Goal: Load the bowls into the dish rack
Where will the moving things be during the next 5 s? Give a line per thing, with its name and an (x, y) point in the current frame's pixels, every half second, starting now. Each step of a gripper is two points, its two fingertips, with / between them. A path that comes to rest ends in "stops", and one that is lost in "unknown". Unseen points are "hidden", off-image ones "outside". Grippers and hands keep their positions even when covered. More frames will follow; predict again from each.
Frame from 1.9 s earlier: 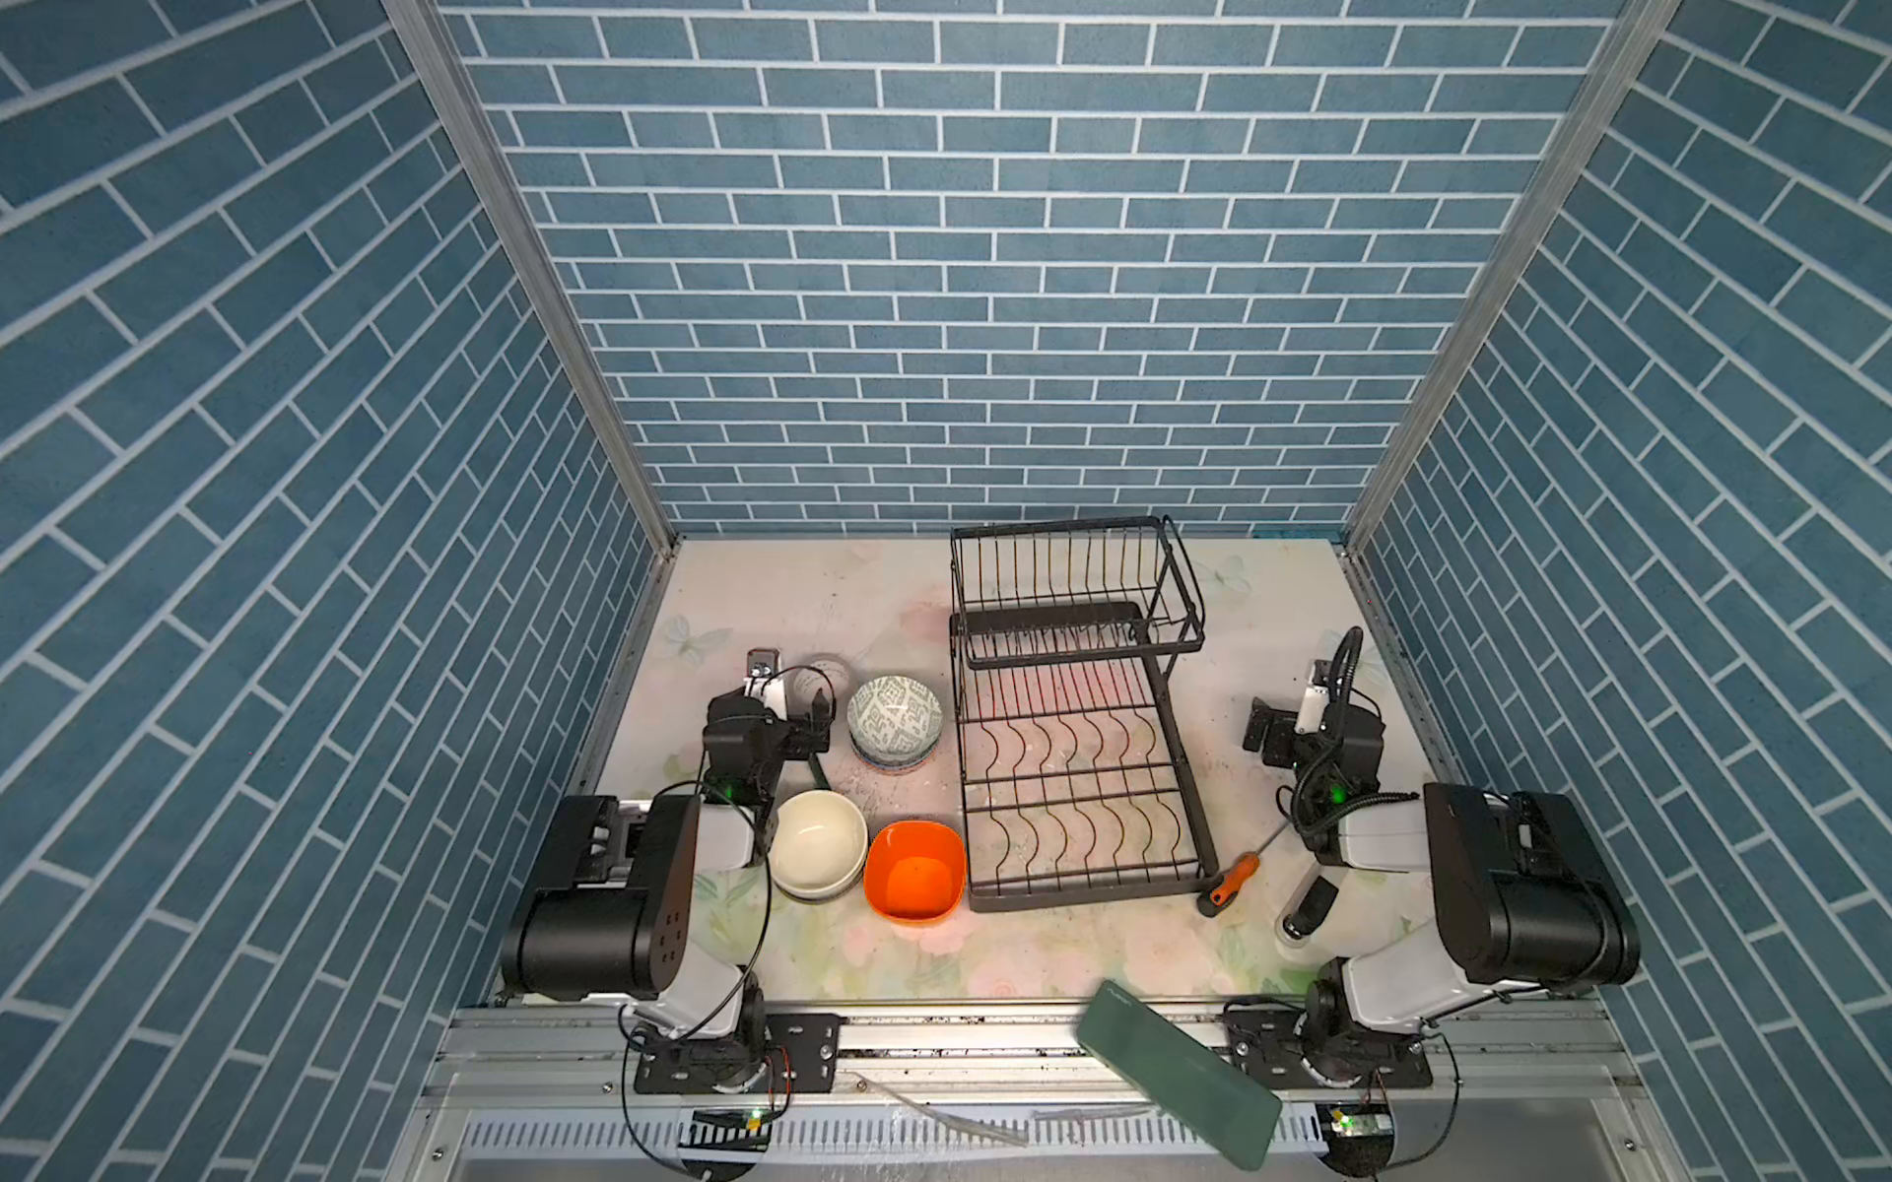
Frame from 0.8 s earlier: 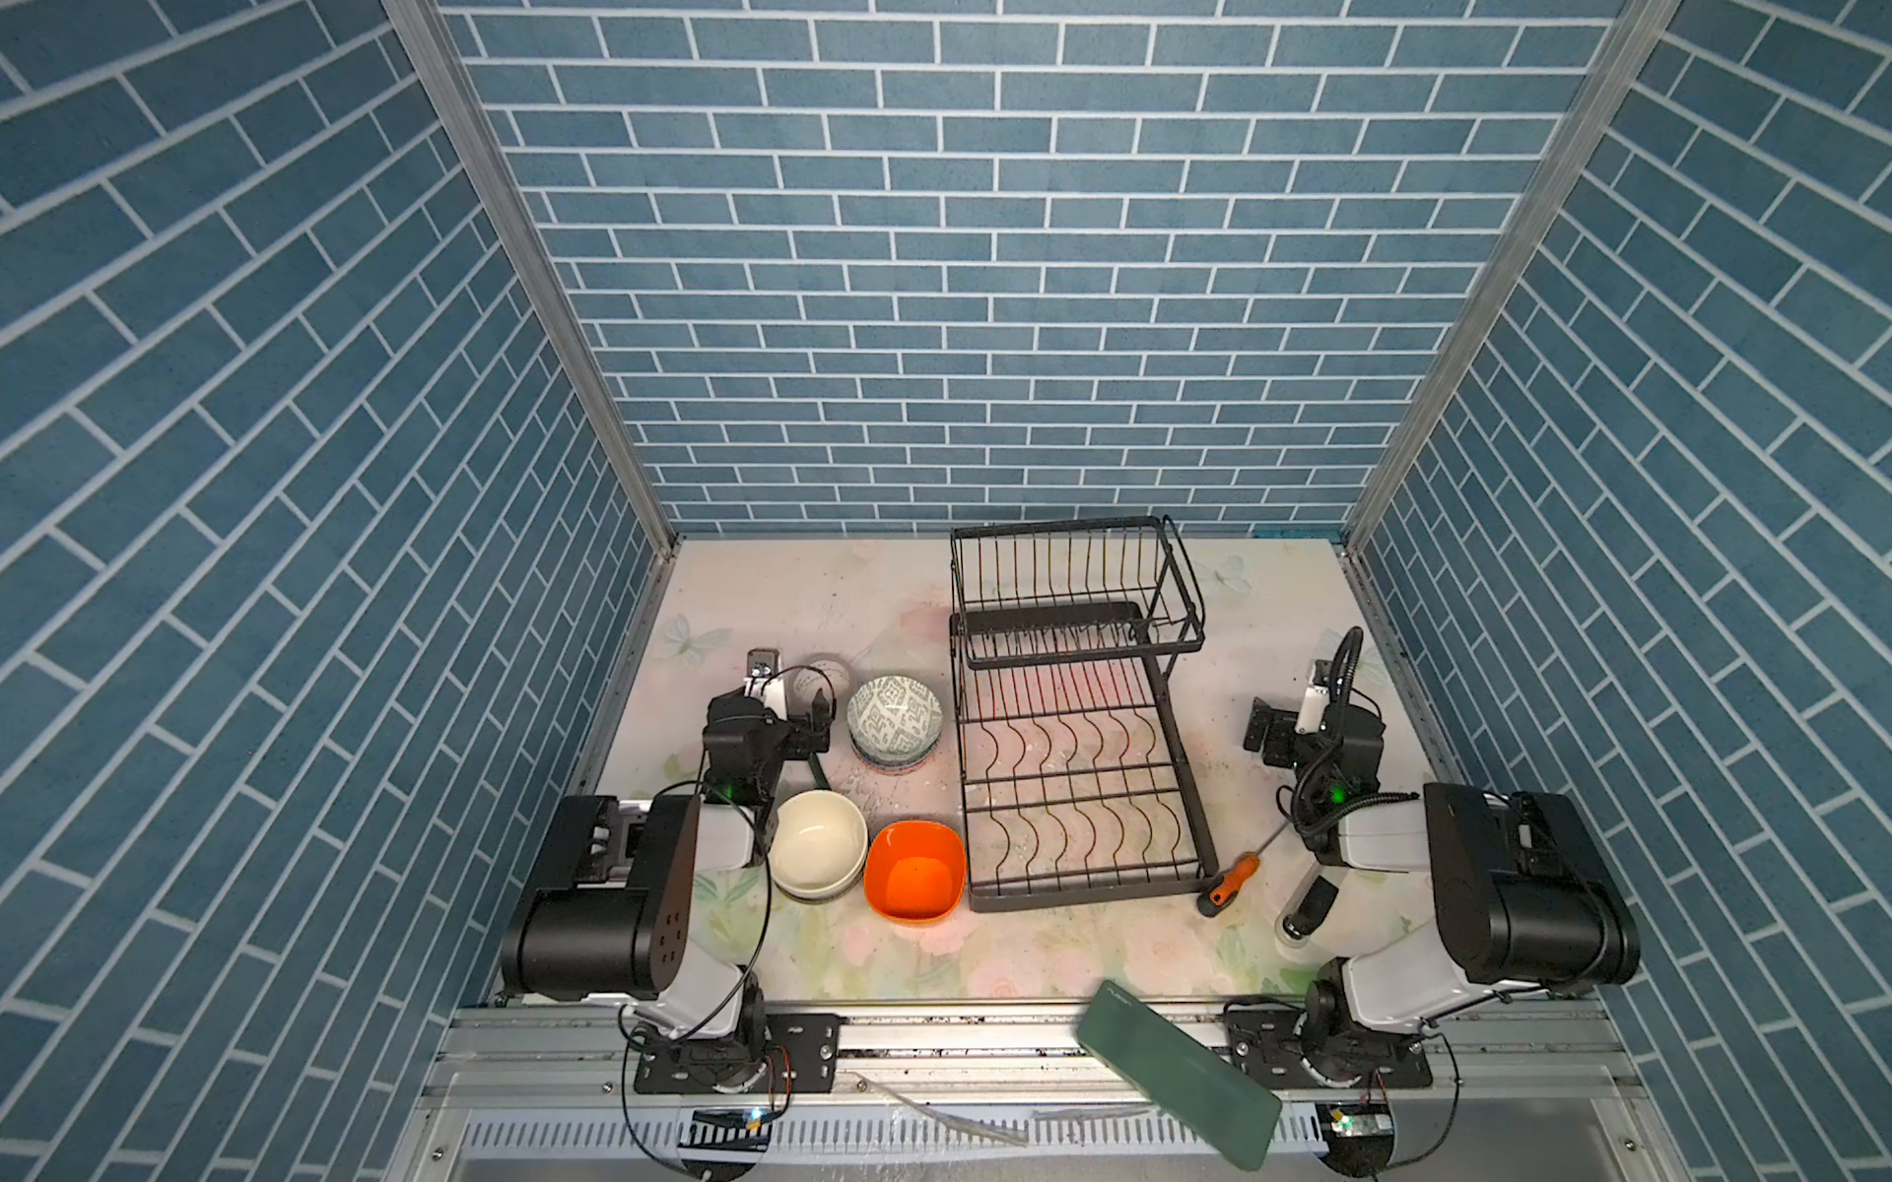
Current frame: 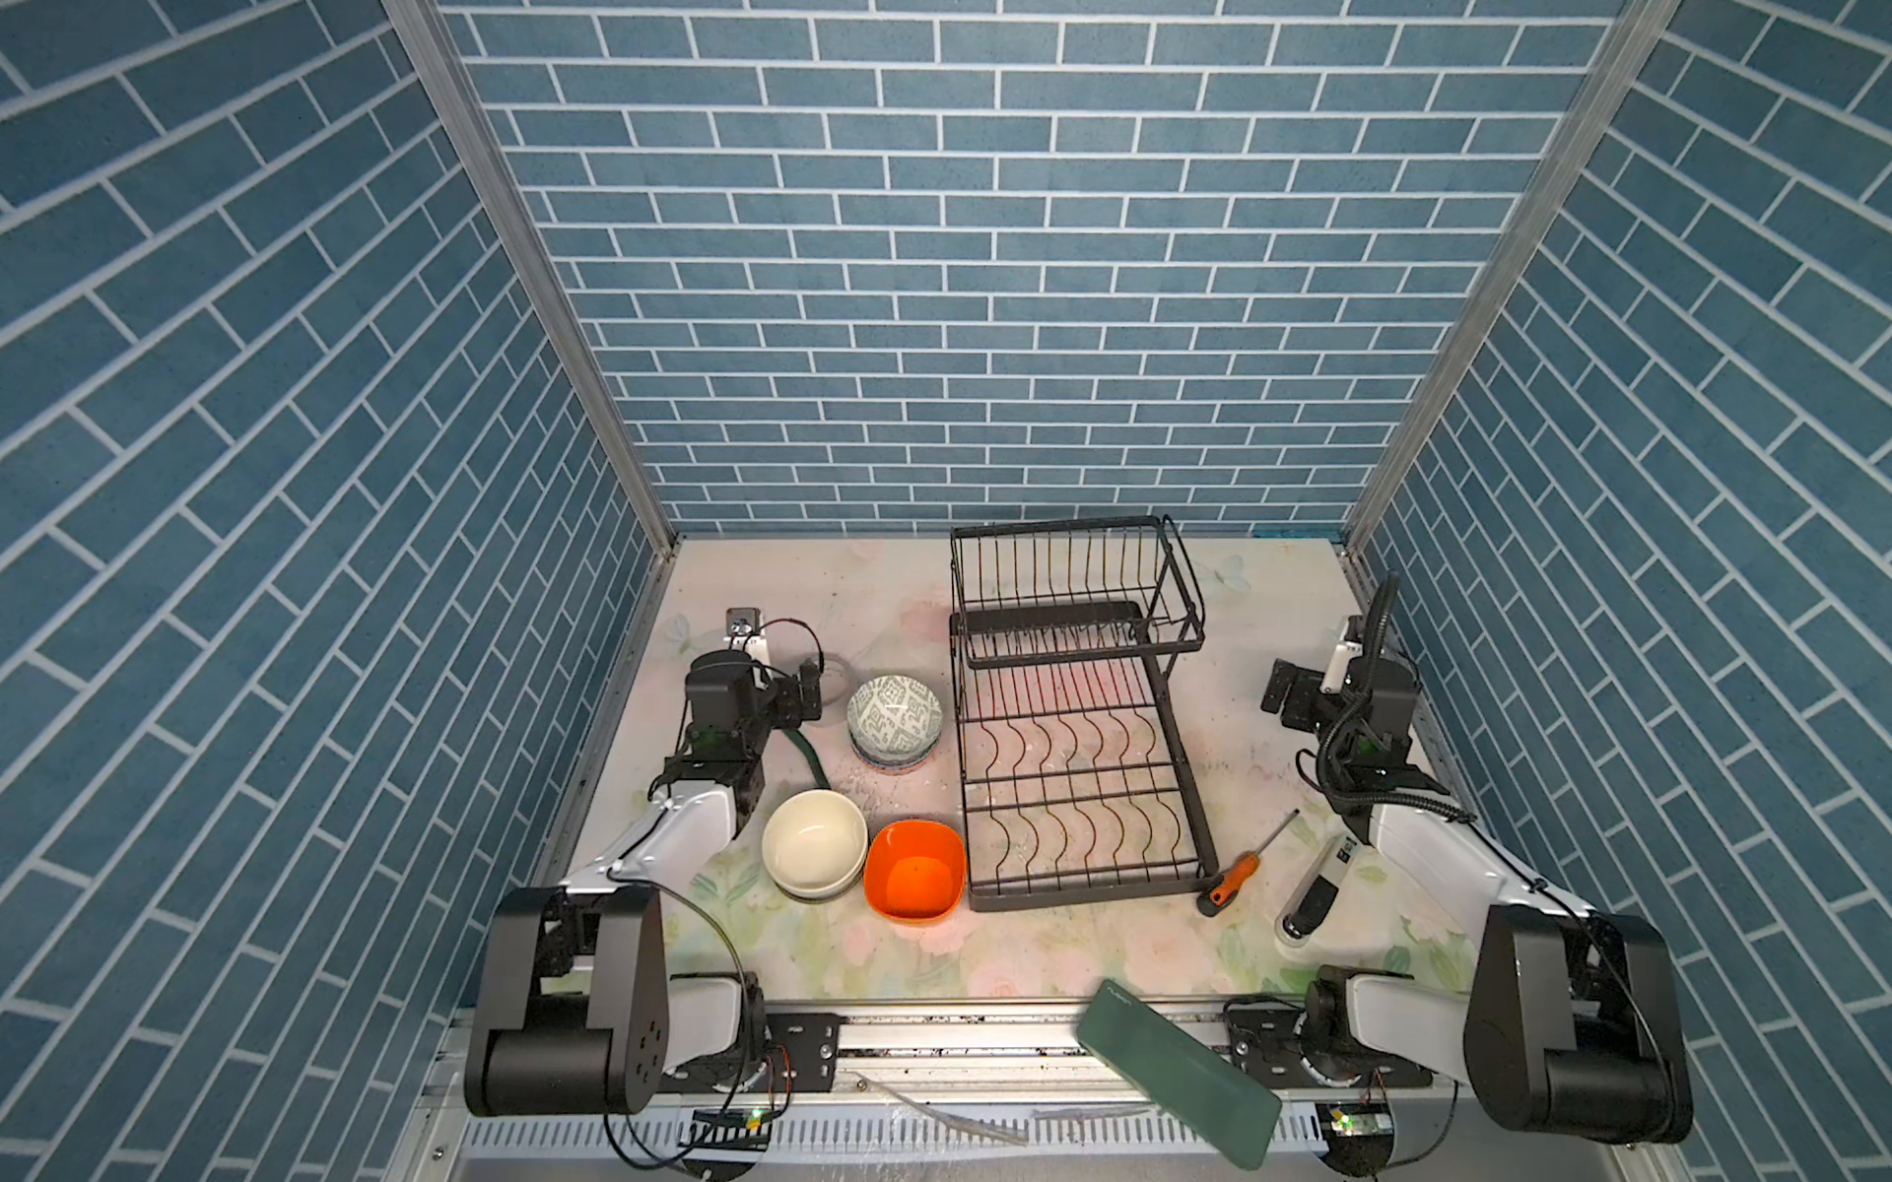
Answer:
robot's left gripper: (734, 665)/(809, 663) (729, 682)/(803, 658) (777, 736)/(858, 717) (814, 795)/(899, 788) (793, 811)/(880, 801) (812, 759)/(894, 745) (830, 728)/(890, 716) (846, 724)/(879, 718) (850, 722)/(866, 719) stops
robot's right gripper: (1276, 664)/(1351, 681) (1232, 676)/(1307, 691) (1216, 717)/(1293, 732) (1188, 736)/(1260, 749) (1182, 741)/(1253, 753) (1178, 743)/(1249, 755) (1180, 735)/(1251, 748) stops

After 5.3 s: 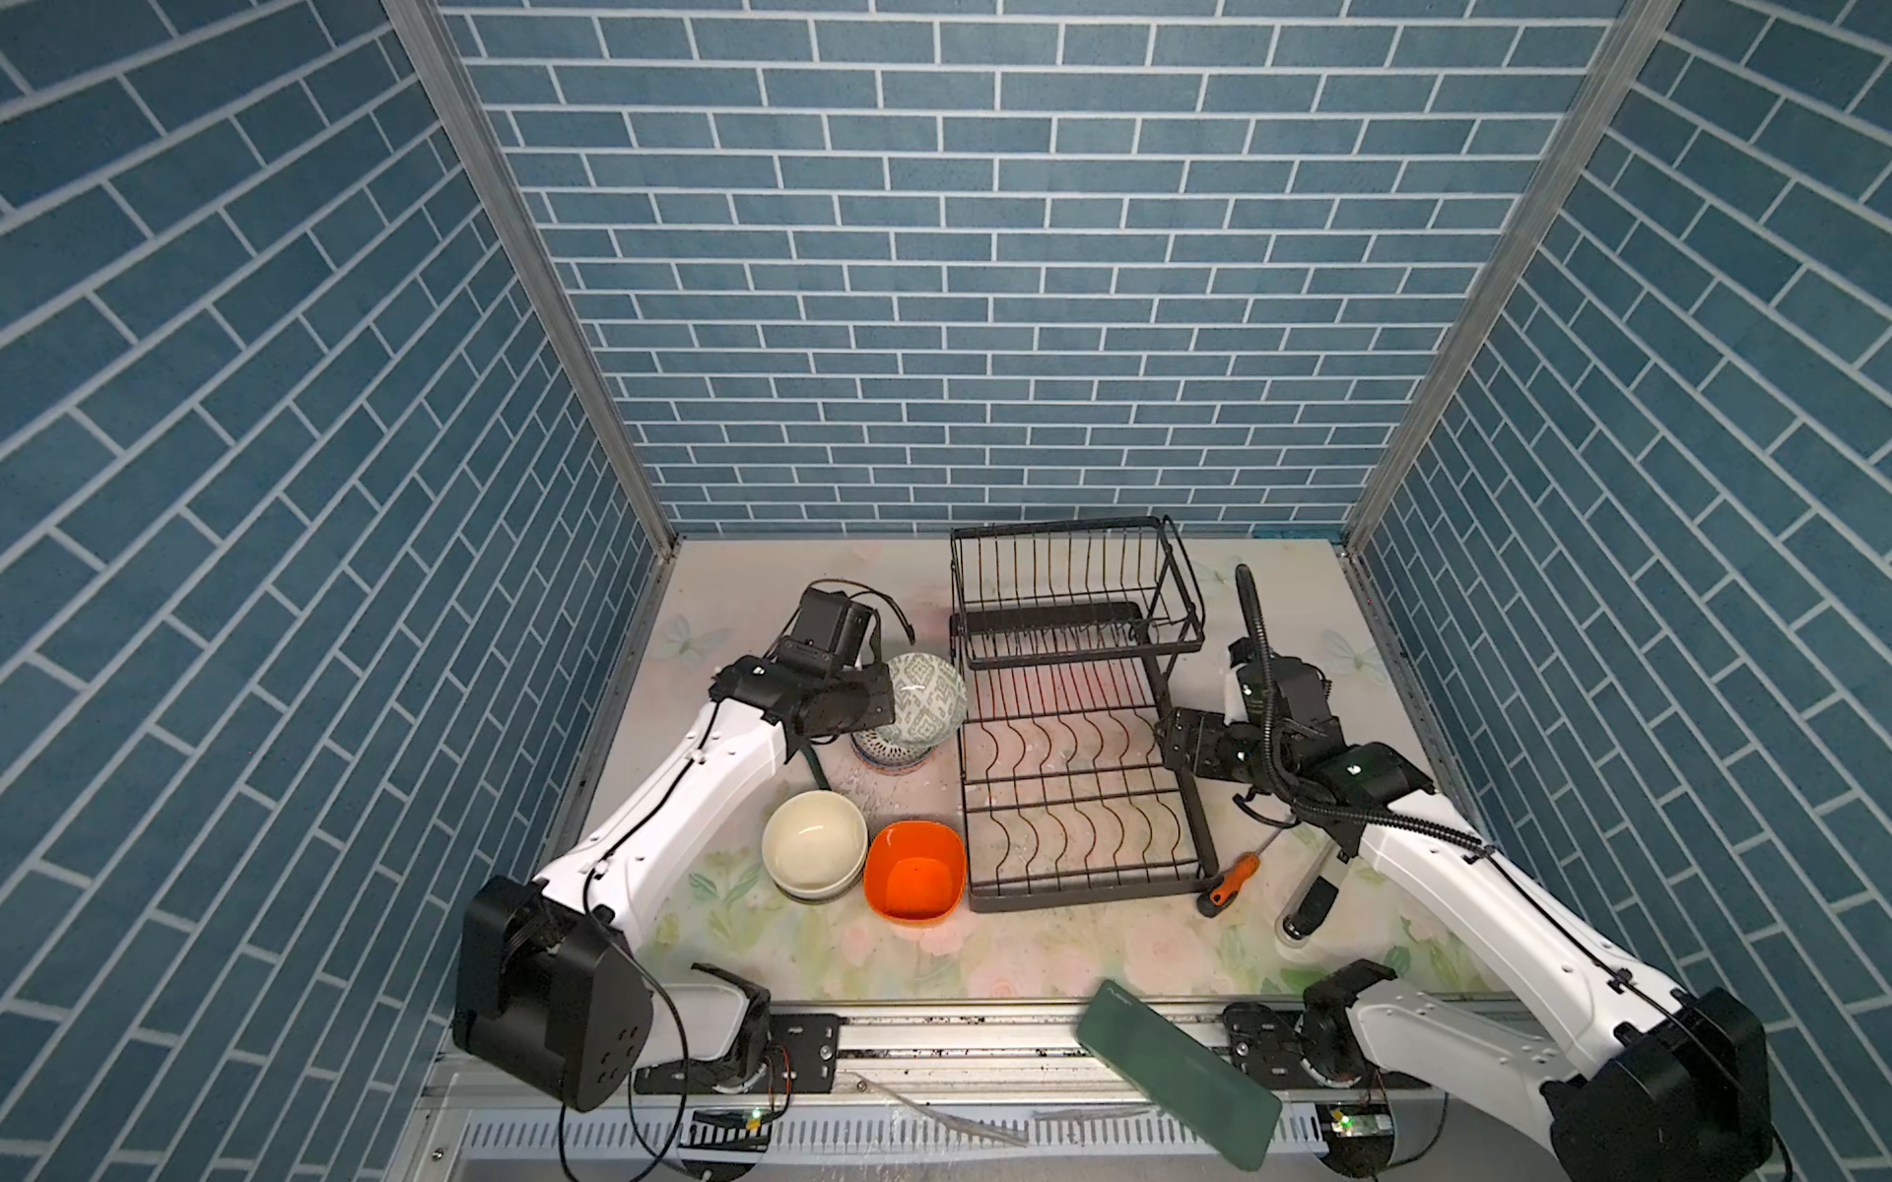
green patterned ceramic bowl: (919, 697) (949, 745) (1005, 768) (1049, 759) (1059, 756) (1068, 752) (1074, 751) (1080, 759) (1097, 770) (1112, 761) (1112, 736)
robot's left gripper: (870, 700)/(875, 700) (900, 758)/(905, 757) (958, 773)/(962, 772) (1007, 764)/(1011, 763) (1030, 762)/(1034, 761) (1035, 759)/(1039, 758) (1039, 757)/(1042, 756) (1034, 760)/(1047, 756) (1006, 758)/(1049, 749) (946, 753)/(1012, 747) (851, 757)/(929, 749)
robot's right gripper: (1156, 729)/(1222, 739) (1113, 749)/(1163, 756) (1099, 760)/(1135, 767) (1093, 754)/(1119, 762) (1085, 755)/(1106, 764) (1076, 755)/(1095, 765) (1076, 756)/(1090, 766) (1077, 764)/(1091, 774) (1092, 788)/(1118, 795) (1103, 768)/(1140, 763) (1091, 764)/(1131, 741)

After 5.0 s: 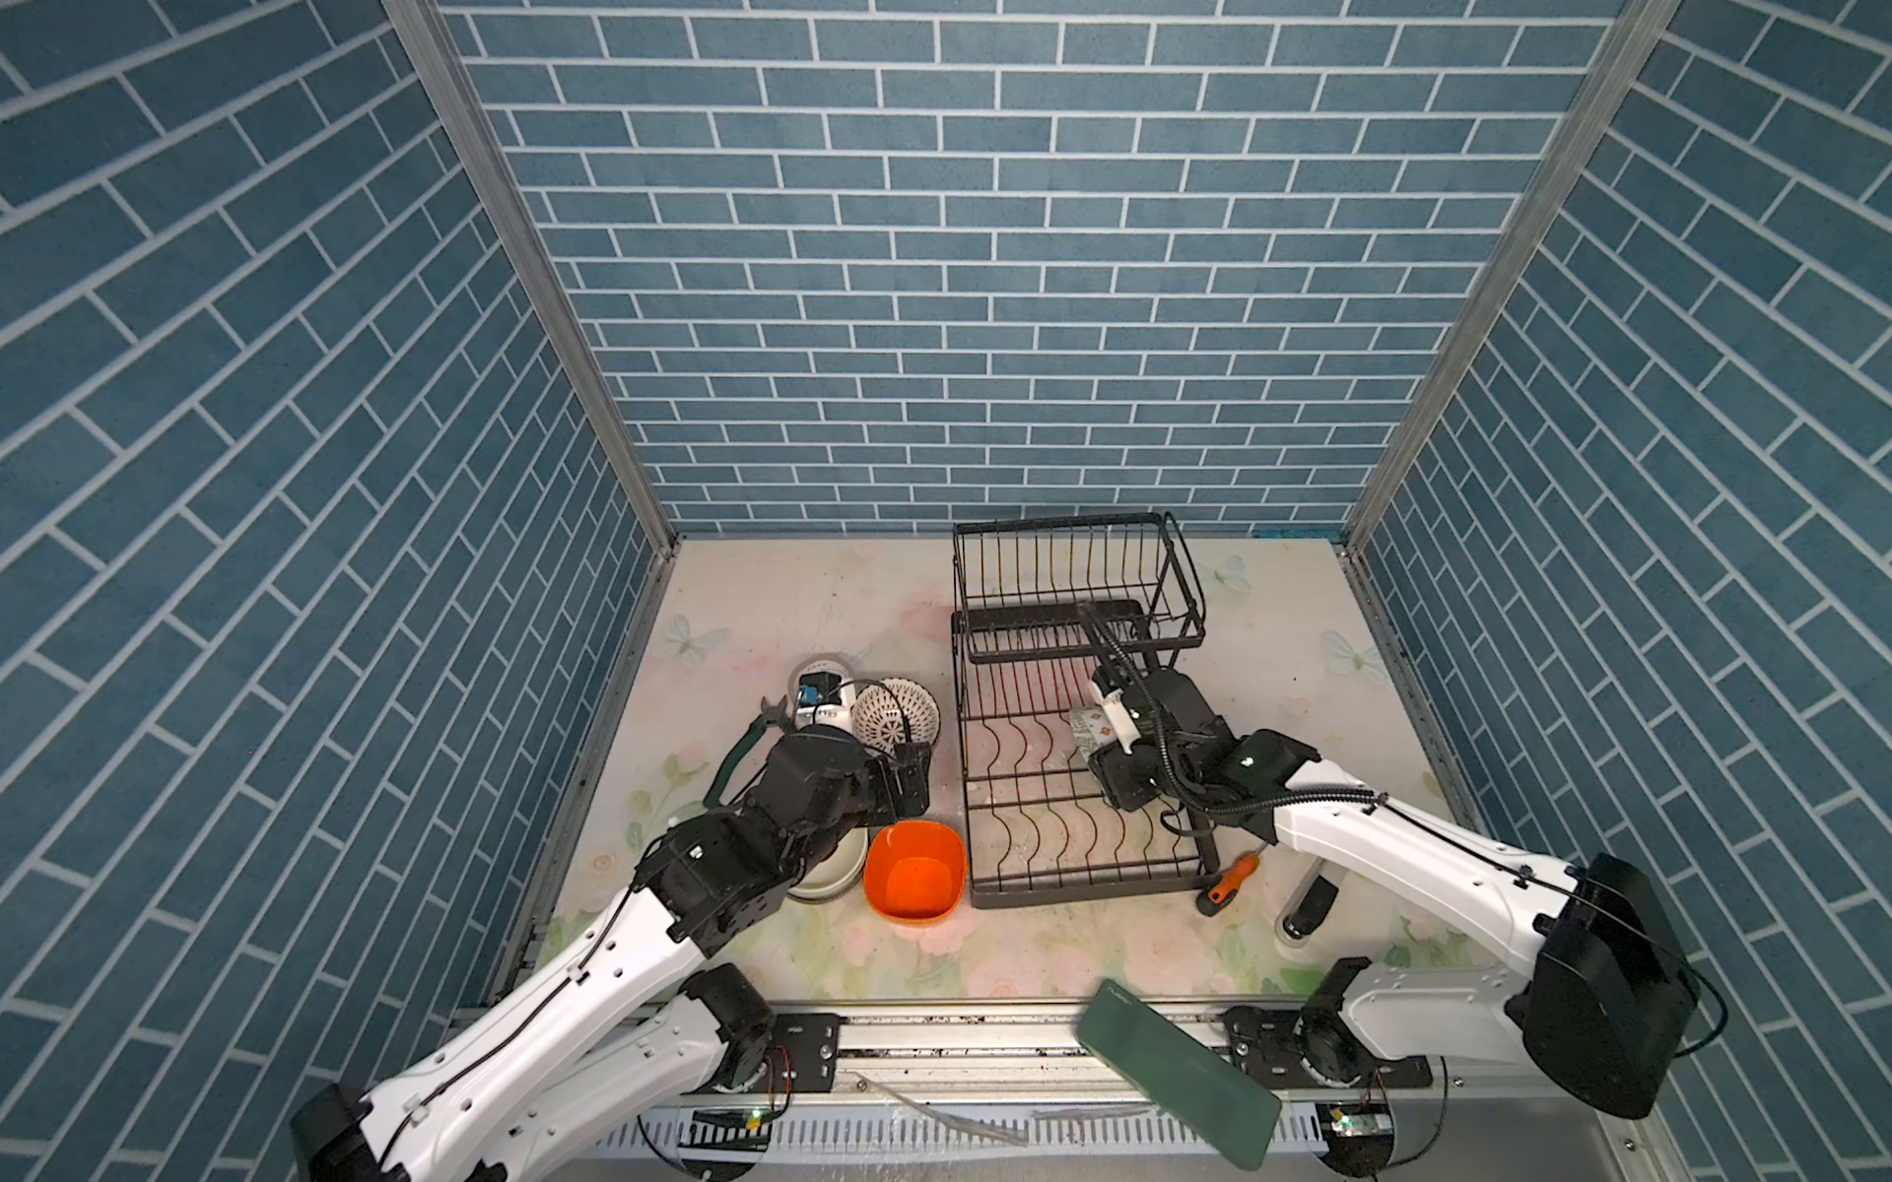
green patterned ceramic bowl: (1112, 736) (1109, 712) (1104, 702) (1103, 694) (1103, 686) (1103, 671) stops
robot's left gripper: (851, 757)/(929, 749) (821, 774)/(897, 759) (822, 774)/(898, 761) (816, 782)/(892, 768) (816, 784)/(892, 769) stops
robot's right gripper: (1091, 764)/(1131, 741) (1092, 741)/(1126, 708) (1093, 719)/(1120, 684) (1090, 713)/(1112, 678) (1096, 699)/(1114, 664) (1102, 678)/(1117, 644) (1102, 671)/(1120, 637) (1097, 685)/(1128, 641) (1092, 690)/(1131, 645) (1065, 691)/(1110, 648) (1063, 700)/(1113, 662)

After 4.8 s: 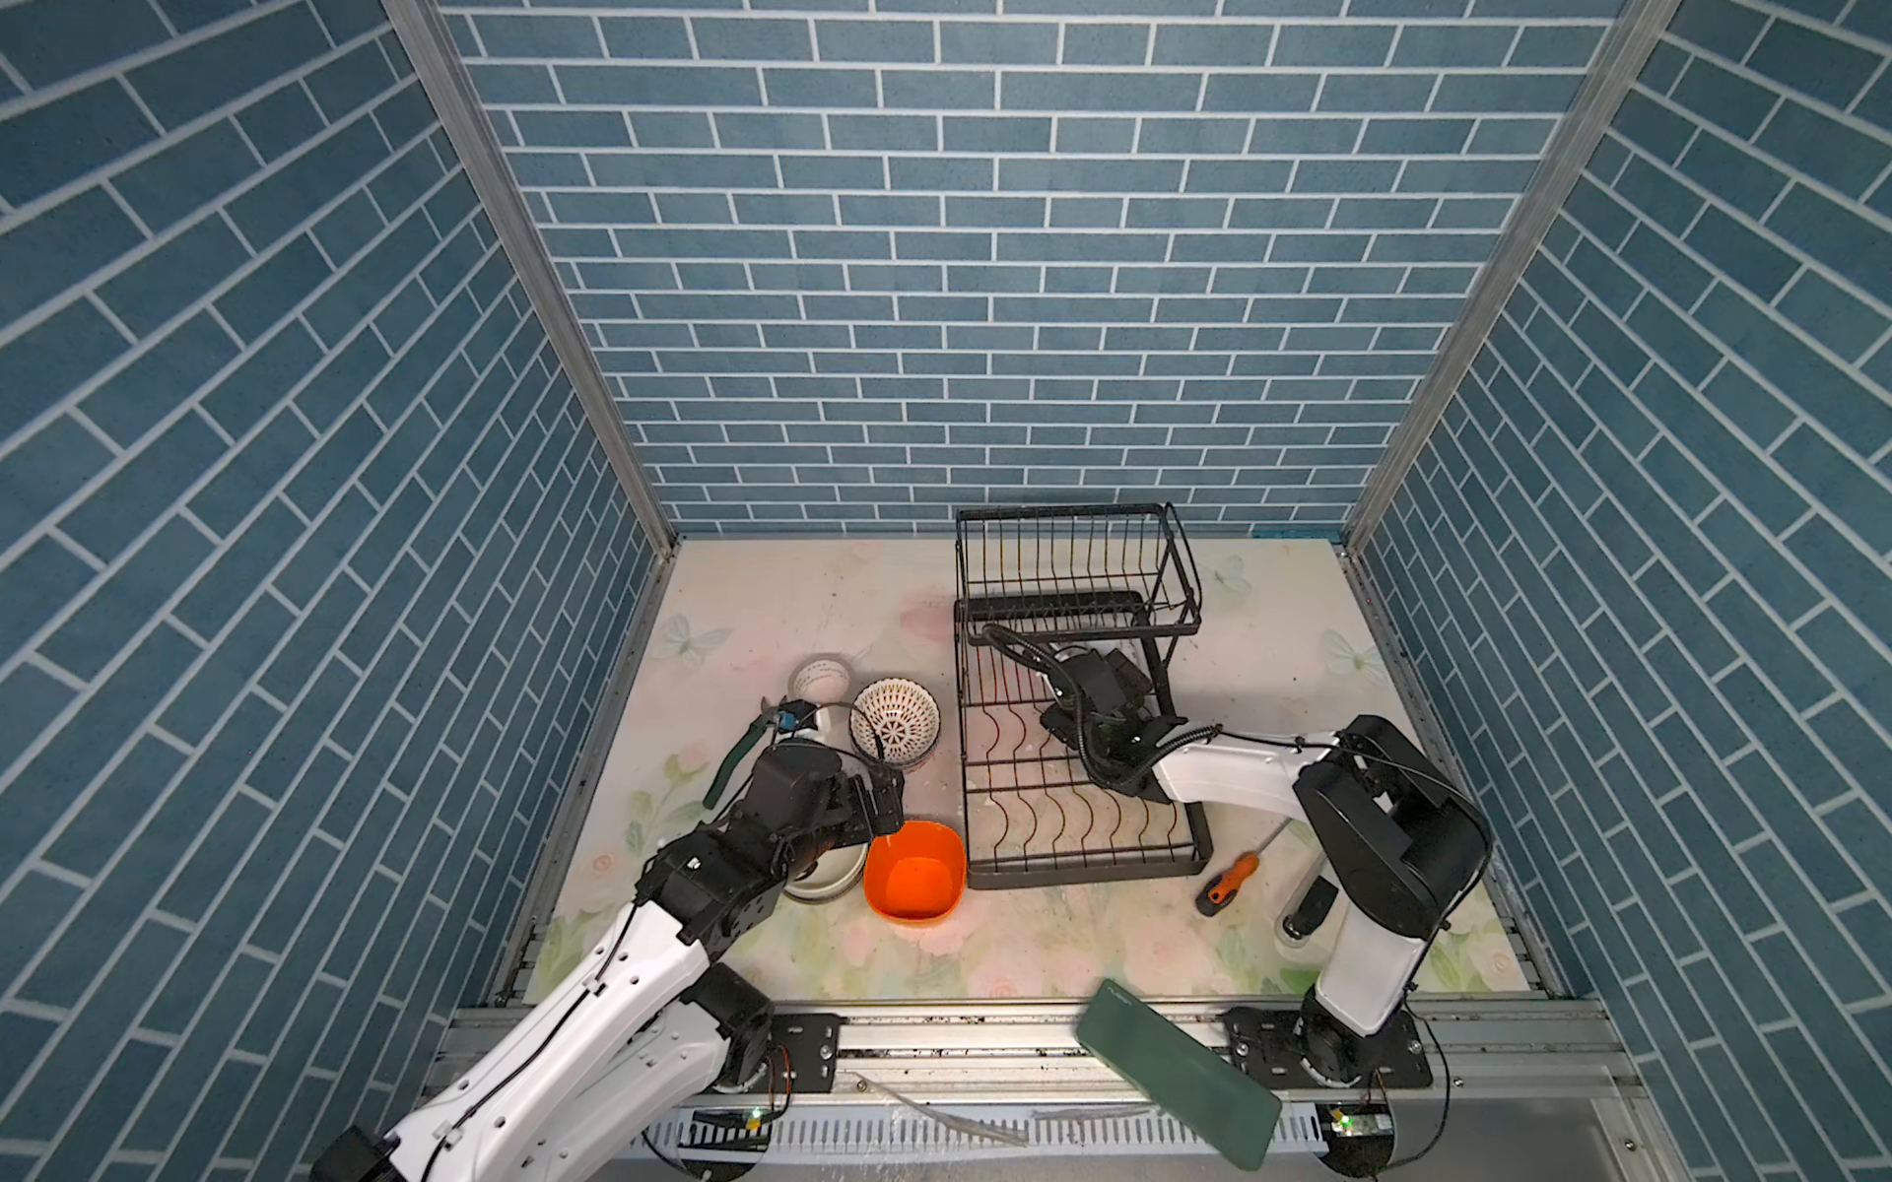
robot's left gripper: (827, 793)/(901, 777) (828, 795)/(901, 780) (825, 798)/(901, 784) (834, 762)/(910, 767) (870, 783)/(929, 810) (884, 800)/(928, 828) (889, 816)/(923, 840) (893, 823)/(916, 841) (892, 827)/(909, 841) stops
robot's right gripper: (1065, 698)/(1112, 657) (1058, 720)/(1109, 682) (1056, 734)/(1112, 700) (1063, 756)/(1120, 728) (1070, 770)/(1127, 744) (1078, 781)/(1135, 756) stops

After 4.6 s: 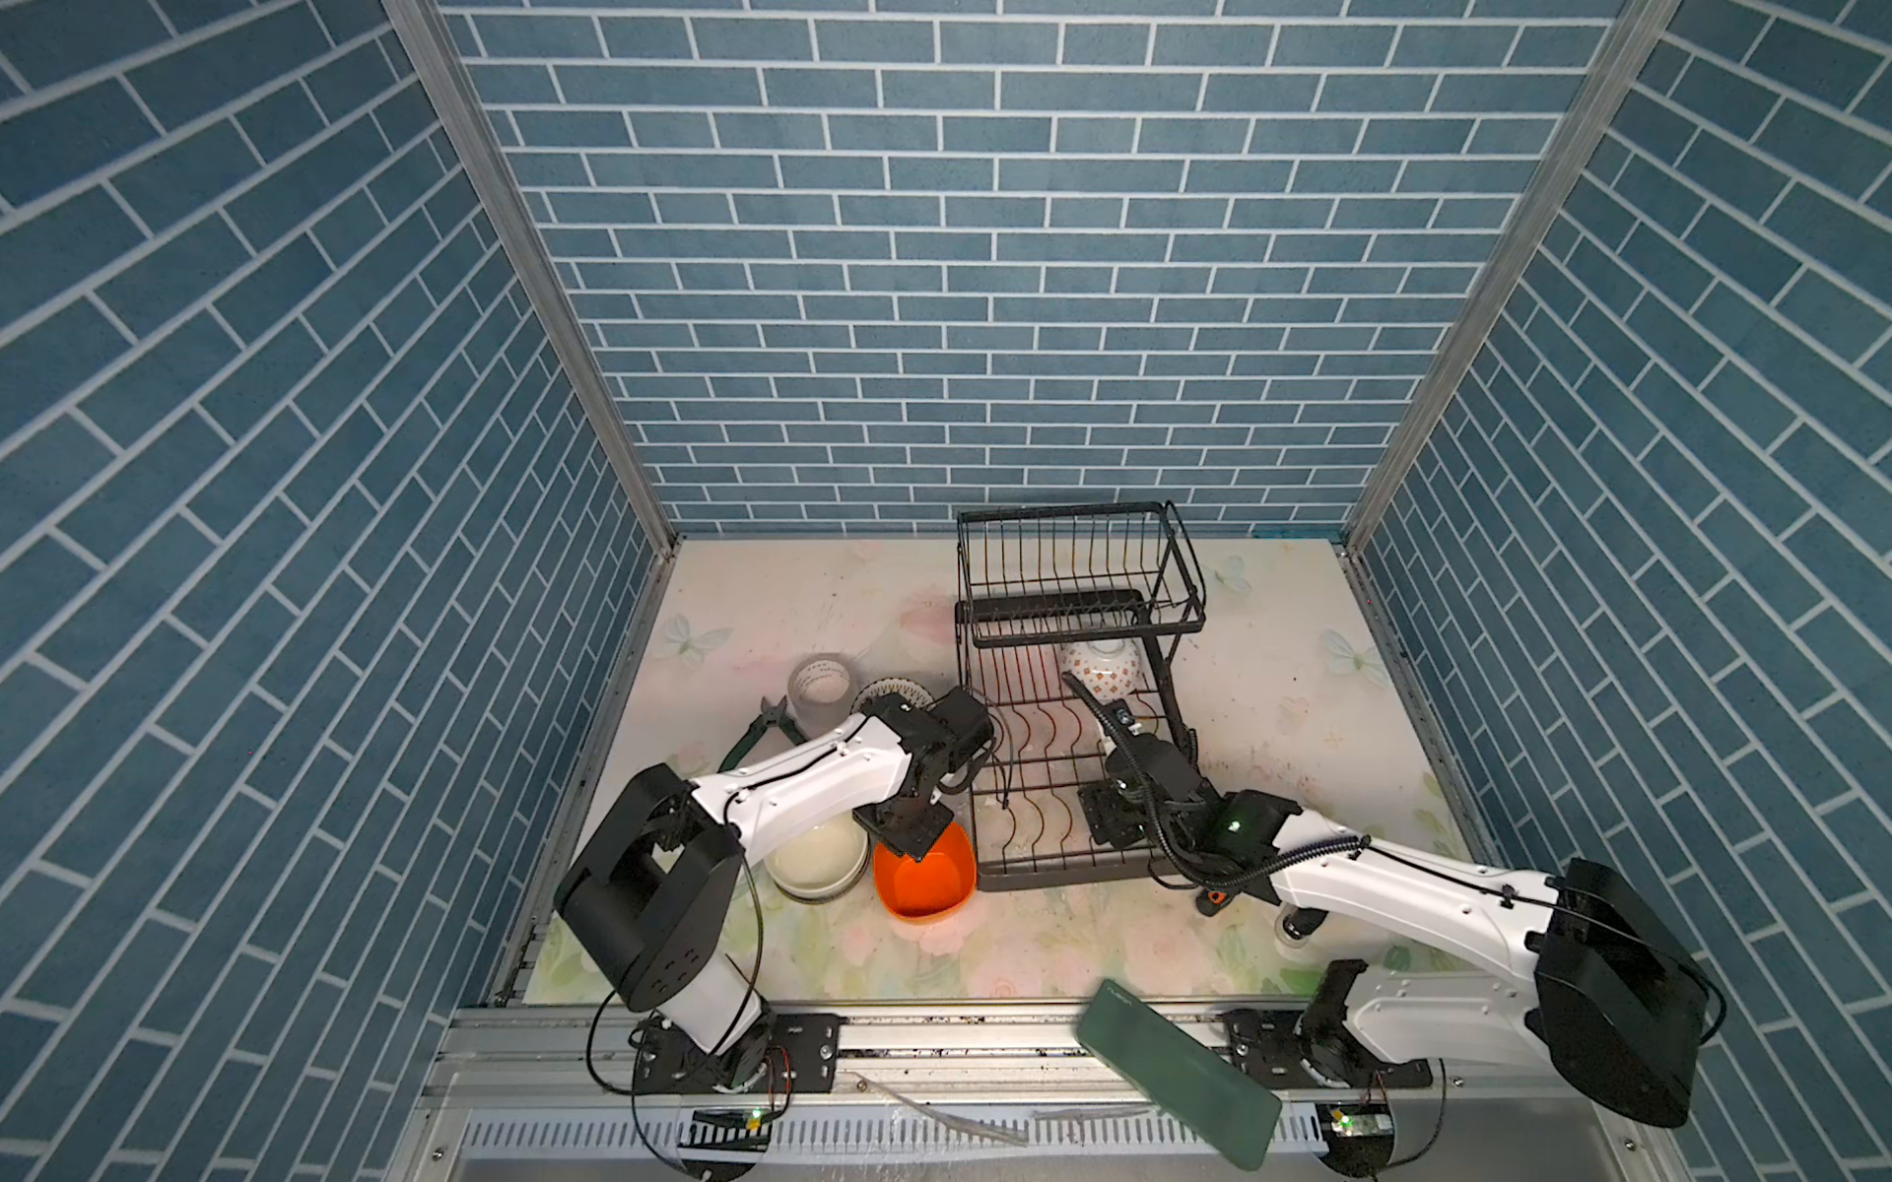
orange plastic bowl: (922, 866) (933, 857) (941, 846) (948, 826) (976, 802) (1014, 784) (1034, 763) stops
robot's left gripper: (890, 834)/(901, 843) (894, 835)/(899, 839) (897, 826)/(901, 829) (901, 803)/(905, 806) (934, 777)/(939, 779) (978, 791)/(982, 791) (989, 770)/(993, 770) (1003, 759)/(1006, 759) stops
robot's right gripper: (1082, 792)/(1139, 767) (1082, 794)/(1139, 768) (1079, 793)/(1135, 768) (1074, 788)/(1130, 764) (1071, 770)/(1135, 747) (1071, 793)/(1132, 763) (1046, 799)/(1098, 769) (1030, 783)/(1078, 758) stops

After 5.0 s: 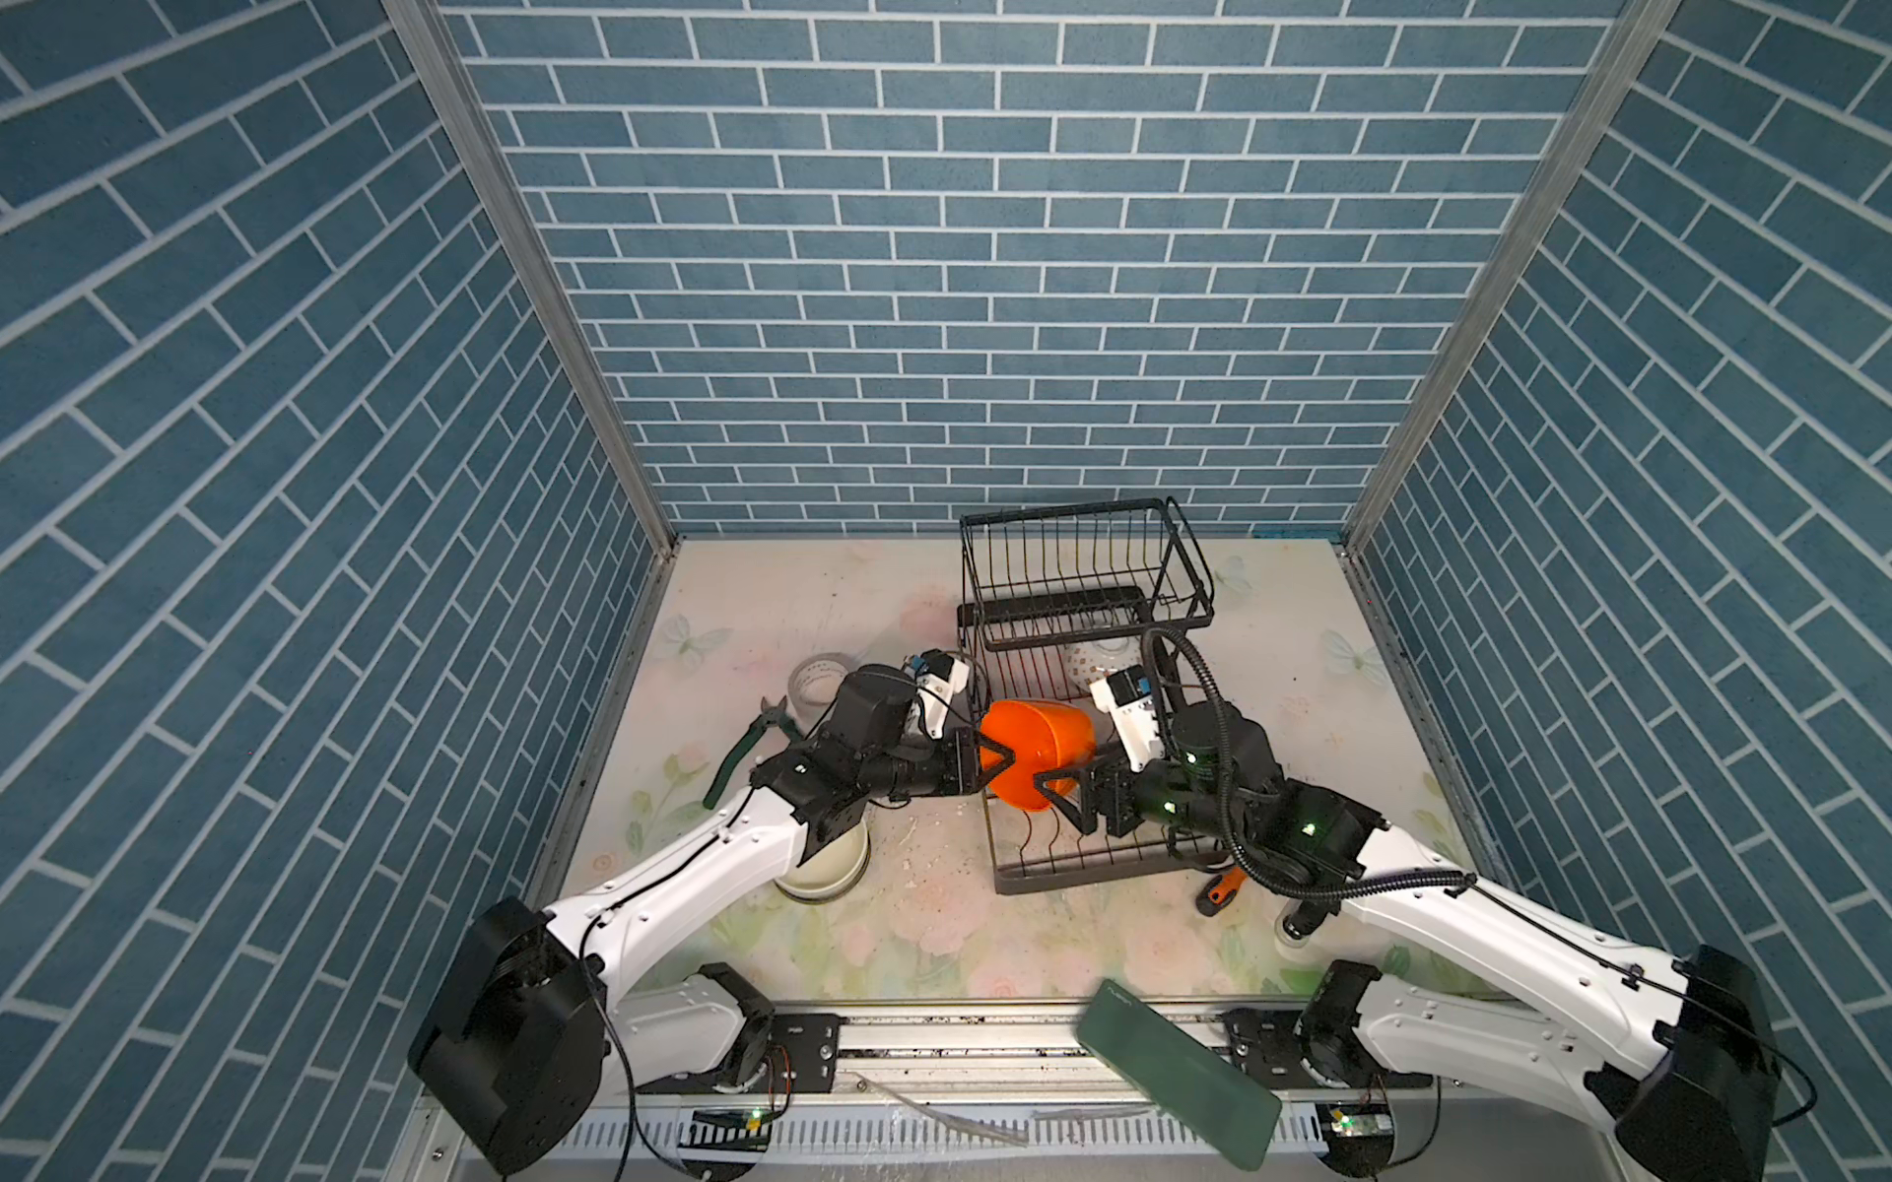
orange plastic bowl: (1038, 754) (1057, 749) (1076, 745) (1060, 725) (1045, 707) (1039, 697) (1035, 686) (1036, 673) stops
robot's left gripper: (1000, 758)/(1013, 757) (989, 759)/(1024, 758) (911, 750)/(977, 753) (846, 756)/(922, 753) stops
robot's right gripper: (1036, 779)/(1077, 758) (1054, 775)/(1102, 752) (1063, 776)/(1113, 745) (1051, 764)/(1096, 722) (1044, 747)/(1080, 700) (1037, 732)/(1063, 684) (1035, 721)/(1057, 675) (1040, 704)/(1059, 659) stops

